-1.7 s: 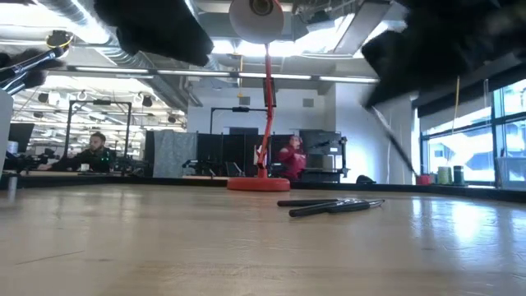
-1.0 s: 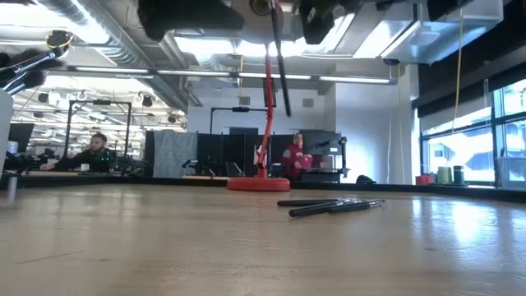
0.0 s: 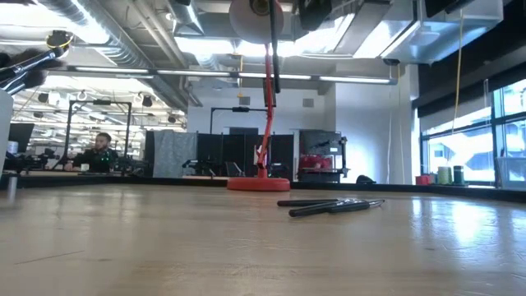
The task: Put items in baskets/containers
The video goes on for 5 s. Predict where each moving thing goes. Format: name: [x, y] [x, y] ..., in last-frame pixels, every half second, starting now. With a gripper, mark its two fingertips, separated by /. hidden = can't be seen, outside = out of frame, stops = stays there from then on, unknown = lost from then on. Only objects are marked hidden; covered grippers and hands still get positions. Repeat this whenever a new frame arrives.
black makeup brush: [274, 33] hidden hidden hidden hidden hidden [5, 47] stops
robot's left gripper: outside outside outside [13, 10]/[11, 7] [18, 35]/[11, 17] [66, 66]/[67, 53] [76, 67]/[78, 54] [75, 67]/[77, 54] [87, 72]/[88, 62] [211, 61]/[218, 54] [318, 143]/[328, 141]
robot's right gripper: outside [275, 48]/[277, 56] [284, 71]/[287, 77] [283, 70]/[287, 77] [284, 72]/[285, 79] [279, 81]/[279, 82] [276, 83]/[277, 85] [276, 89]/[277, 90] [275, 84]/[275, 84] [331, 147]/[331, 147] [379, 172]/[377, 171]

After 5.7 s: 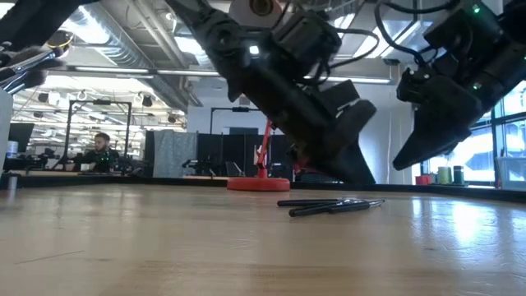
black makeup brush: [321, 202] [317, 201] [311, 199] [217, 100] [118, 29] [60, 22] hidden hidden [4, 27] [7, 33] [5, 52]
robot's left gripper: [360, 181]/[371, 180] [359, 199]/[369, 200] [358, 203]/[359, 203] [309, 103]/[309, 103] [178, 13]/[178, 13] [131, 20]/[132, 20] outside outside [20, 7]/[19, 7] [49, 23]/[46, 20] [117, 16]/[126, 10]
robot's right gripper: [395, 164]/[395, 166] [396, 166]/[397, 168] [396, 165]/[396, 167] [393, 159]/[394, 162] [390, 154]/[391, 157] [388, 151]/[389, 155] [389, 151]/[390, 155] [385, 145]/[386, 150] [384, 143]/[385, 149] [380, 140]/[382, 146] [389, 154]/[390, 156]

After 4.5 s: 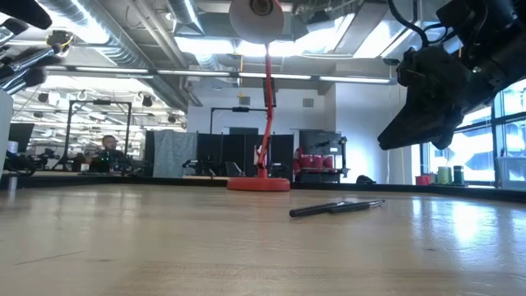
black makeup brush: [7, 33] [5, 52] [5, 60] stops
black makeup brush: [321, 209] [321, 209] [321, 209] [321, 209] [321, 209] [321, 209] [317, 206] [295, 193] [250, 148] [168, 48] hidden
robot's left gripper: [49, 23]/[46, 20] [117, 16]/[126, 10] [145, 40]/[155, 39] [210, 43]/[222, 36] [326, 116]/[344, 106] [341, 166]/[359, 163] [338, 200]/[354, 199] [336, 209]/[337, 209] [288, 135]/[288, 135] [173, 29]/[173, 29] outside
robot's right gripper: [380, 140]/[382, 146] [389, 154]/[390, 156] [392, 159]/[392, 160] [380, 149]/[380, 150] [369, 137]/[370, 138] [381, 152]/[382, 153] [383, 155]/[384, 155] [384, 155]/[384, 156] [389, 161]/[390, 161] stops

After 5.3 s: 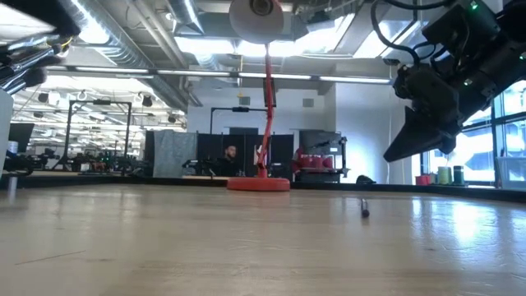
black makeup brush: [21, 45] [19, 52] [17, 58] stops
black makeup brush: [365, 209] [365, 209] [365, 209] [365, 209] [365, 209] [365, 209] [336, 198] [293, 181] hidden [21, 49] [19, 52]
robot's left gripper: [80, 29]/[80, 29] [65, 49]/[62, 48] [107, 54]/[109, 49] [203, 72]/[214, 66] [336, 151]/[355, 144] [360, 202]/[380, 198] [358, 212]/[359, 212] [264, 101]/[264, 101] [146, 9]/[146, 9] [94, 34]/[94, 34] [71, 47]/[71, 47]
robot's right gripper: [386, 157]/[387, 158] [386, 157]/[386, 158] [385, 156]/[385, 157] [398, 162]/[398, 163] [422, 183]/[422, 184] [430, 189]/[431, 190] [430, 189]/[431, 190] [431, 189]/[431, 189] [428, 187]/[429, 188] [422, 183]/[423, 183] [421, 182]/[421, 182]

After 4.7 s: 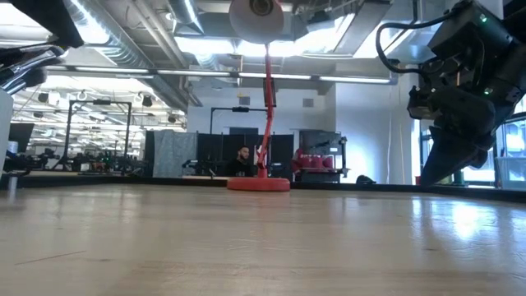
robot's left gripper: [79, 45]/[79, 45] [71, 47]/[71, 47] [116, 13]/[122, 9] [87, 58]/[91, 58] [26, 50]/[27, 48] [141, 21]/[144, 19] [210, 53]/[210, 53] [185, 45]/[185, 45] [149, 44]/[149, 44] [131, 41]/[131, 41] [136, 54]/[136, 54]
robot's right gripper: [422, 183]/[422, 183] [420, 181]/[420, 182] [384, 146]/[384, 147] [371, 119]/[370, 120] [373, 122]/[373, 123] [351, 55]/[350, 57] [369, 30]/[368, 30] [409, 5]/[409, 5] [405, 28]/[404, 28] [405, 52]/[405, 52] [413, 63]/[413, 64]

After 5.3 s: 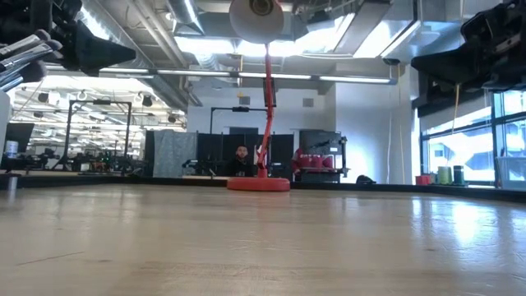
robot's left gripper: [136, 54]/[136, 54] [139, 66]/[139, 66] [143, 71]/[143, 71] stops
robot's right gripper: [414, 64]/[413, 64] [419, 47]/[419, 48] [427, 44]/[426, 44] [420, 58]/[419, 58] [422, 58]/[421, 59] [404, 68]/[404, 69] [406, 90]/[405, 90] stops

